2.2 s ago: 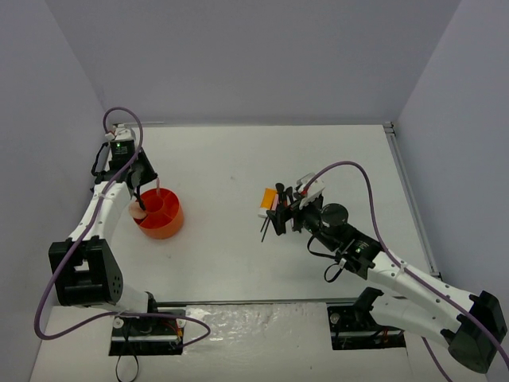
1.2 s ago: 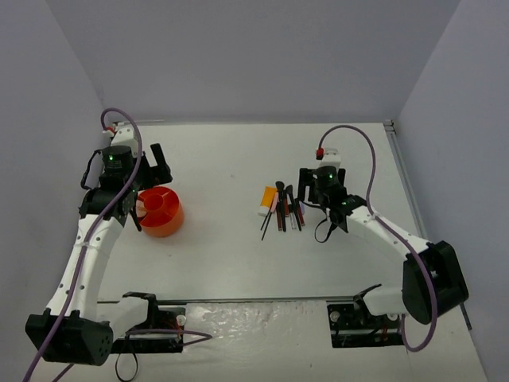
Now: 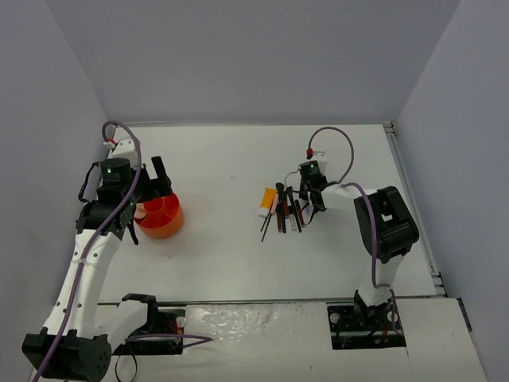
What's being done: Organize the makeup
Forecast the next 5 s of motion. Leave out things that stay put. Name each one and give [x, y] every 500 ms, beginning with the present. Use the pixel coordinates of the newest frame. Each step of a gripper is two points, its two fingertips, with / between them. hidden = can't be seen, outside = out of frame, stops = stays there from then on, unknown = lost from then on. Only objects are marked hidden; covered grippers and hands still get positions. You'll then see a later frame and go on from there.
lavender tube: [307, 207] [313, 199] [264, 197] [249, 208] [250, 208] [249, 208] [248, 208] hidden hidden hidden [210, 190]
robot's left gripper: [137, 186]/[168, 181] [147, 185]/[176, 180] [197, 190]/[221, 188] [232, 200]/[251, 200] [239, 200]/[250, 200] [243, 198]/[249, 198] [242, 198]/[249, 199] [242, 199]/[248, 200] [245, 196]/[250, 197] [247, 196]/[249, 196] [197, 178]/[200, 178]
robot's right gripper: [306, 193]/[310, 193] [311, 184]/[315, 185] [258, 196]/[261, 193] [244, 208]/[245, 204] [245, 209]/[246, 204] [245, 210]/[246, 205] [245, 210]/[247, 205] [246, 204]/[248, 200] [247, 202]/[249, 198] [243, 209]/[253, 189] [260, 197]/[284, 172]

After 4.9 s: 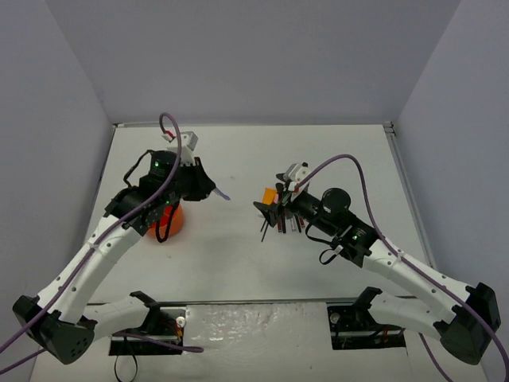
lavender tube: [220, 193] [160, 175] [156, 182] [156, 185] hidden [146, 199] stops
robot's left gripper: [211, 184]/[213, 184] [150, 167]/[152, 167] [152, 173]/[154, 173] [152, 179]/[157, 178] [144, 179]/[163, 177] [124, 177]/[156, 171] [124, 179]/[158, 173] stops
robot's right gripper: [255, 201]/[276, 175] [275, 192]/[302, 176] [275, 193]/[302, 178] [276, 193]/[303, 178] [278, 194]/[303, 184] [279, 201]/[291, 200] [276, 198]/[283, 198] [275, 201]/[281, 201] [273, 201]/[278, 201] stops

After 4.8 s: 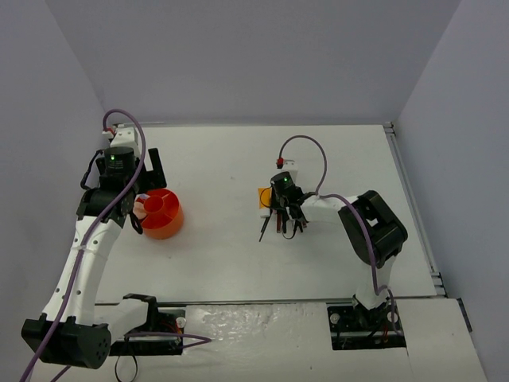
pink tube: hidden hidden [243, 200] [236, 210] [236, 211] [236, 207] [234, 207] [230, 205] [196, 191] [165, 184] [156, 183]
robot's left gripper: [125, 180]/[158, 174] [135, 178]/[167, 174] [190, 181]/[214, 184] [217, 192]/[229, 197] [225, 198]/[232, 204] [226, 196]/[231, 202] [230, 197]/[231, 199] [228, 197]/[229, 198] [172, 166]/[175, 166] [146, 170]/[148, 170] [152, 174]/[155, 174]
robot's right gripper: [273, 200]/[276, 200] [267, 190]/[270, 190] [240, 194]/[242, 191] [231, 210]/[232, 207] [231, 208]/[231, 205] [231, 205]/[231, 202] [230, 204]/[230, 201] [234, 212]/[239, 184] [270, 186]/[296, 169] [286, 186]/[315, 177] [289, 185]/[319, 177]

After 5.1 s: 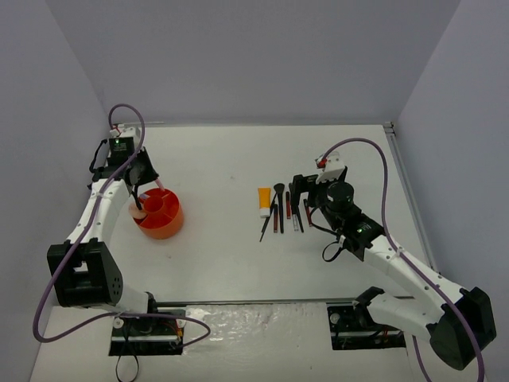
pink tube: [158, 183] [162, 196] hidden hidden hidden hidden hidden hidden hidden hidden hidden
dark red lip gloss with black cap: [308, 213] [308, 213] [308, 213] [308, 213] [308, 213] [291, 200] [267, 192] [253, 200] [240, 197] [193, 207] [152, 215]
robot's left gripper: [153, 175]/[155, 175] [147, 184]/[157, 180] [127, 180]/[154, 170] [117, 175]/[148, 164] [115, 175]/[147, 163] [127, 173]/[158, 164] [204, 180]/[229, 181] [235, 188]/[257, 191] [248, 188]/[252, 188] [195, 187]/[199, 187] [141, 205]/[145, 203]
robot's right gripper: [290, 184]/[320, 177] [294, 184]/[324, 179] [308, 194]/[335, 195] [307, 208]/[321, 209] [304, 213]/[312, 213] [304, 209]/[307, 209] [265, 194]/[268, 192] [250, 202]/[252, 199] [246, 206]/[254, 195] [251, 206]/[273, 185] [260, 211]/[284, 192]

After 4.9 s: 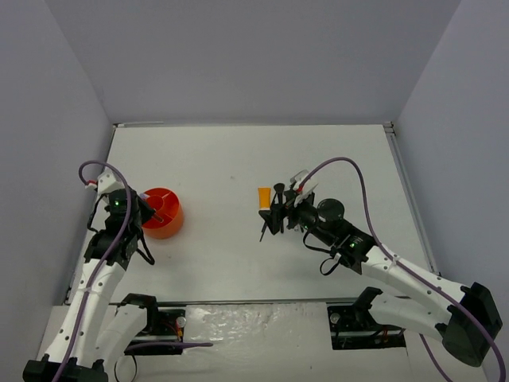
dark red lip gloss with black cap: [152, 215] [150, 218] hidden hidden [153, 227] [153, 227] [153, 227] hidden hidden hidden hidden
clear tube with black cap: [295, 219] [295, 219] [295, 219] [295, 219] [295, 219] hidden [289, 205] [267, 204] [243, 204] [241, 203] [220, 202]
robot's left gripper: [141, 205]/[145, 203] [142, 208]/[145, 205] [134, 216]/[147, 204] [115, 191]/[145, 174] [128, 202]/[160, 194] [128, 202]/[160, 194] [139, 199]/[169, 191] [191, 189]/[214, 185] [223, 192]/[243, 192] [242, 193]/[245, 193] [226, 190]/[230, 190]
robot's right gripper: [260, 211]/[284, 192] [263, 210]/[287, 192] [275, 205]/[303, 195] [294, 210]/[313, 209] [294, 219]/[301, 219] [293, 223]/[297, 223] [288, 216]/[291, 215] [259, 208]/[262, 206] [244, 213]/[246, 210] [242, 212]/[245, 209] [238, 219]/[259, 198]

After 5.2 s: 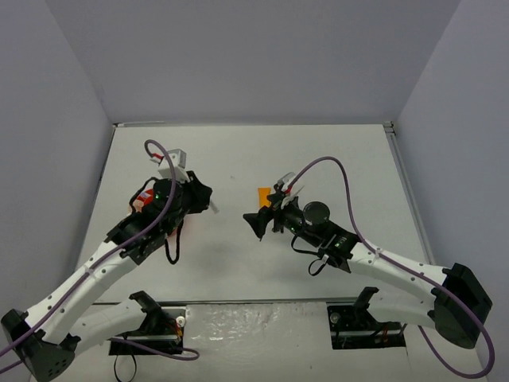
clear tube with black cap: [210, 202] [163, 213] [155, 219] [162, 218] [163, 218] [163, 218] [163, 218] [163, 218] hidden hidden hidden
red lip gloss with black cap: hidden hidden [288, 205] [288, 205] hidden hidden hidden [283, 193] [250, 197] [242, 201] [236, 201]
robot's left gripper: [205, 189]/[209, 189] [138, 205]/[141, 203] [139, 210]/[144, 205] [126, 216]/[143, 201] [111, 193]/[144, 179] [135, 202]/[167, 196] [136, 202]/[168, 196] [159, 198]/[186, 193] [209, 191]/[232, 190] [236, 189]/[248, 189] [239, 187]/[242, 187]
robot's right gripper: [244, 215]/[266, 197] [256, 214]/[281, 198] [264, 213]/[290, 199] [272, 211]/[300, 203] [289, 207]/[304, 206] [286, 212]/[293, 211] [286, 210]/[289, 209] [283, 197]/[287, 197] [253, 207]/[256, 205] [246, 213]/[248, 209] [240, 221]/[255, 201]

